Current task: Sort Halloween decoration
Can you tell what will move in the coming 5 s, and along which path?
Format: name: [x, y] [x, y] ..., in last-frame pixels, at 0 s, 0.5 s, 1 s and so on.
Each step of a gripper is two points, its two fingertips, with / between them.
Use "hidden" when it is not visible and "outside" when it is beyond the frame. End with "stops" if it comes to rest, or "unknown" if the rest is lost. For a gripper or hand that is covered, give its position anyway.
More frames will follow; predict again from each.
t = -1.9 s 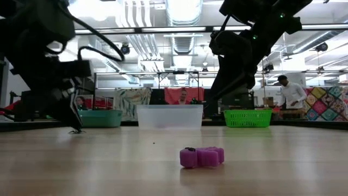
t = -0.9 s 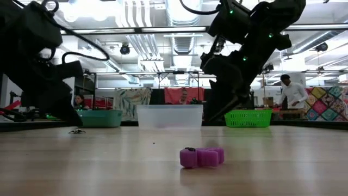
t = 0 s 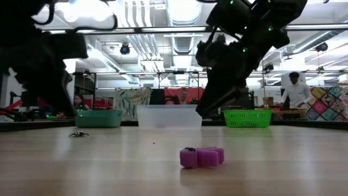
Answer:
black toy spider: [79, 134] [79, 134] [79, 134] [79, 134] [81, 134] [87, 133] stops
robot's left gripper: [75, 115]/[75, 115] [56, 119]/[56, 119] [70, 120]/[67, 121] [80, 127]/[72, 132] [83, 133]/[78, 136] [88, 126]/[87, 126] [91, 120]/[91, 120] [93, 128]/[89, 133] [96, 135]/[95, 136] [101, 120]/[101, 120] [96, 120]/[95, 120]
robot's right gripper: [198, 112]/[200, 115] [198, 108]/[198, 109] [194, 90]/[193, 93] [197, 86]/[195, 90] [197, 86]/[196, 90] [201, 90]/[200, 94] [202, 90]/[200, 94] [201, 89]/[200, 93] [202, 89]/[200, 93] [203, 88]/[201, 93] [190, 81]/[188, 86]

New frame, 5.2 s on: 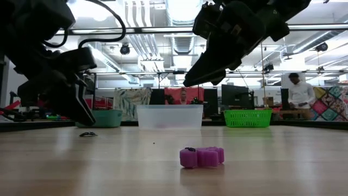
black toy spider: [88, 134] [90, 134] [91, 133] [92, 133] [92, 133] [97, 134] [101, 134] [99, 134] [98, 134] [103, 135] [106, 136]
robot's left gripper: [93, 123]/[91, 124] [87, 131]/[85, 133] [91, 129]/[91, 130] [99, 121]/[99, 121] [93, 128]/[90, 130] [95, 133]/[93, 135] [104, 124]/[102, 125] [104, 139]/[103, 143] [104, 136]/[104, 137] [120, 76]/[120, 75] [103, 101]/[103, 101]
robot's right gripper: [186, 80]/[184, 84] [185, 80]/[183, 84] [185, 80]/[183, 84] [197, 75]/[195, 79] [194, 72]/[192, 77] [194, 75]/[193, 80] [194, 75]/[192, 80] [194, 75]/[192, 80] [194, 75]/[192, 80] [190, 71]/[188, 76] [154, 83]/[155, 86]

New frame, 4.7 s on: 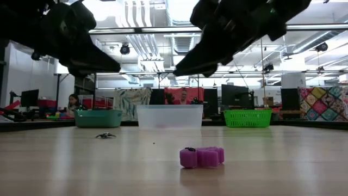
black toy spider: [106, 136] [106, 136] [105, 136] [103, 136] [102, 136] [102, 136] [100, 136] [98, 137] [94, 136] [89, 136] [84, 136]
robot's left gripper: [119, 70]/[119, 68] [98, 119]/[98, 119] [95, 140]/[94, 141] [105, 129]/[104, 129] [104, 108]/[104, 108] [108, 119]/[107, 118] [110, 133]/[111, 135] [108, 133]/[110, 137] [97, 135]/[99, 139] [74, 116]/[73, 121] [81, 107]/[86, 103]
robot's right gripper: [177, 69]/[176, 74] [141, 96]/[143, 98] [120, 131]/[120, 131] [111, 127]/[111, 127] [120, 111]/[120, 111] [178, 108]/[178, 108] [170, 78]/[170, 78] stops

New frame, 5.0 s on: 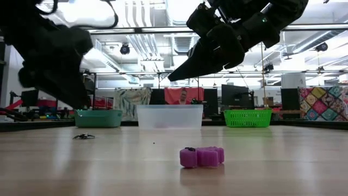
black toy spider: [84, 136] [84, 136] [84, 136] [85, 136] [87, 136] [88, 136] [80, 134] [75, 137] stops
robot's left gripper: [81, 107]/[86, 103] [77, 126]/[89, 124] [78, 130]/[90, 131] [81, 136]/[93, 138] [84, 137]/[93, 139] [86, 134]/[93, 135] [108, 81]/[111, 79] [75, 94]/[71, 95] [66, 120]/[61, 121] [75, 109]/[71, 109] [83, 115]/[74, 119]
robot's right gripper: [169, 78]/[169, 78] [168, 77]/[168, 77] [167, 76]/[167, 76] [167, 75]/[167, 75] [167, 75]/[167, 75] [167, 75]/[167, 75] [167, 75]/[167, 75] [167, 75]/[167, 75] [167, 75]/[167, 75] [163, 69]/[163, 69] [162, 68]/[162, 68]

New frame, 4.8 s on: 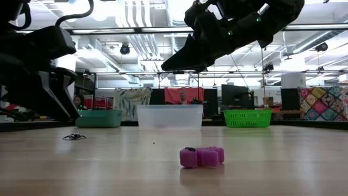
robot's left gripper: [76, 117]/[69, 120] [85, 115]/[75, 116] [82, 129]/[71, 133] [77, 138]/[70, 140] [79, 132]/[76, 133] [83, 121]/[81, 121] [72, 113]/[69, 111] [60, 136]/[58, 135] [72, 142]/[70, 141] [60, 149]/[59, 149] [71, 124]/[70, 123]
robot's right gripper: [162, 68]/[162, 68] [162, 68]/[162, 68] [162, 67]/[162, 67] [162, 67]/[162, 67] [162, 67]/[162, 67] [161, 67]/[161, 67] [131, 84]/[132, 84] [99, 122]/[99, 122] [95, 129]/[95, 129] [86, 137]/[86, 137] [83, 135]/[83, 135]

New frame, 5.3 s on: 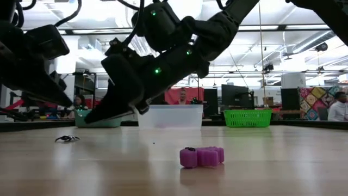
black toy spider: [67, 138] [67, 138] [62, 138] [26, 138] hidden hidden hidden hidden [38, 127] [226, 139] hidden
robot's left gripper: [70, 105]/[68, 104] [47, 138]/[45, 137] [63, 144]/[62, 144] [87, 96]/[86, 95] outside outside outside outside outside [68, 99]/[68, 100] [80, 90]/[80, 91]
robot's right gripper: [88, 120]/[88, 120] [88, 121]/[88, 121] [84, 139]/[84, 139] [84, 107]/[84, 107] [98, 119]/[98, 119] [97, 117]/[97, 117] [96, 117]/[96, 117] [96, 117]/[96, 117] [96, 117]/[96, 117] [96, 117]/[96, 117] [106, 121]/[106, 121]

